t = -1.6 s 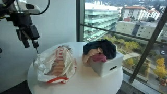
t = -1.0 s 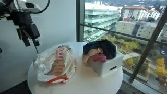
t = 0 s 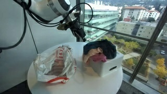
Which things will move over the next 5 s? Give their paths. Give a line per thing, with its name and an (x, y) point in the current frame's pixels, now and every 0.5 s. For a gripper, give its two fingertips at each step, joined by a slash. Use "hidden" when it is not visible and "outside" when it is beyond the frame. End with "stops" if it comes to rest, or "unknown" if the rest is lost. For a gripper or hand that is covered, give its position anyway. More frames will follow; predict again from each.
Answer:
dark navy pants: (101, 49) (101, 49) (101, 49) (101, 49) (102, 49) (102, 49) (103, 49) (104, 48) (103, 41) (102, 32) (94, 22)
gripper: (85, 41)/(79, 40) (97, 41)/(92, 38) (95, 42)/(91, 39) (101, 43)/(98, 39) (105, 44)/(104, 40) (107, 48)/(108, 43) (109, 48)/(109, 46) (112, 45)/(112, 45) (110, 34)/(110, 33) (106, 18)/(106, 17) outside

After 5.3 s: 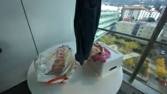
dark navy pants: (87, 23) (73, 39) (68, 29) (62, 28) (56, 31) (55, 34) (57, 37) (57, 42) (57, 47) (56, 52) (56, 56)
gripper: outside outside outside outside outside outside (54, 4)/(54, 4) (59, 18)/(59, 17) (59, 40)/(59, 39) (55, 42)/(54, 41) (53, 33)/(53, 32)

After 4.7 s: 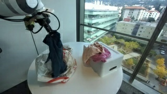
dark navy pants: (56, 54) (56, 58) (56, 62) (56, 64) (56, 65) (56, 66) (56, 67) stops
gripper: (54, 37)/(53, 36) (54, 36)/(53, 36) (58, 46)/(58, 45) (62, 57)/(62, 56) (59, 63)/(59, 62) (58, 58)/(57, 58) (54, 67)/(54, 67) (56, 66)/(54, 64) (63, 60)/(59, 58) (67, 56)/(63, 53) (73, 58)/(68, 56)

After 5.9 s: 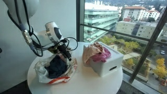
dark navy pants: (57, 67) (57, 67) (57, 68) (57, 68) (57, 68) (57, 68) (58, 68) (59, 68) (58, 67) (59, 66) (60, 64)
white and red plastic bag: (56, 67) (56, 67) (56, 67) (57, 68) (57, 68) (57, 68) (58, 68) (61, 68) (62, 68) (63, 67) (63, 66)
gripper: (71, 61)/(66, 58) (67, 63)/(62, 61) (69, 61)/(63, 60) (72, 61)/(66, 60) (73, 62)/(67, 61) (72, 63)/(70, 63) (74, 63)/(74, 63) (76, 62)/(76, 62) (73, 58)/(73, 58) (72, 51)/(72, 51) (72, 49)/(72, 49)

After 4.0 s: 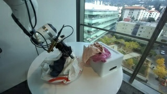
dark navy pants: (58, 67) (59, 66) (60, 64) (61, 63) (62, 64) (63, 64) stops
peach garment: (92, 52) (92, 52) (92, 52) (92, 52) (92, 52) (92, 52) (92, 52) (92, 52) (92, 52) (93, 50) (90, 46)
white and red plastic bag: (62, 68) (63, 67) (63, 66) (64, 65) (65, 65) (66, 65) stops
gripper: (73, 58)/(73, 58) (72, 51)/(72, 51) (72, 49)/(72, 49) (79, 52)/(78, 54) (84, 45)/(78, 49) (89, 42)/(81, 43) (95, 49)/(89, 46) (98, 49)/(93, 46) (99, 50)/(96, 48) (98, 46)/(98, 46) (94, 35)/(94, 35)

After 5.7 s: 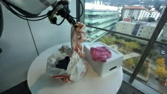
dark navy pants: (64, 64) (64, 64) (64, 64) (64, 64) (64, 64) (63, 65) (62, 66) (62, 67) (62, 67) (62, 67) hidden
peach garment: (78, 38) (65, 26) (50, 25) (56, 41) (56, 46) (55, 55) (55, 60) (57, 64) (59, 62) (61, 61) (61, 66)
gripper: (77, 27)/(76, 27) (62, 12)/(62, 11) (50, 3)/(50, 3) (55, 23)/(54, 23) (56, 28)/(55, 28) (54, 42)/(54, 42) (55, 54)/(54, 54) (61, 52)/(60, 52) (64, 43)/(63, 43) (63, 48)/(63, 49) (65, 55)/(65, 55)

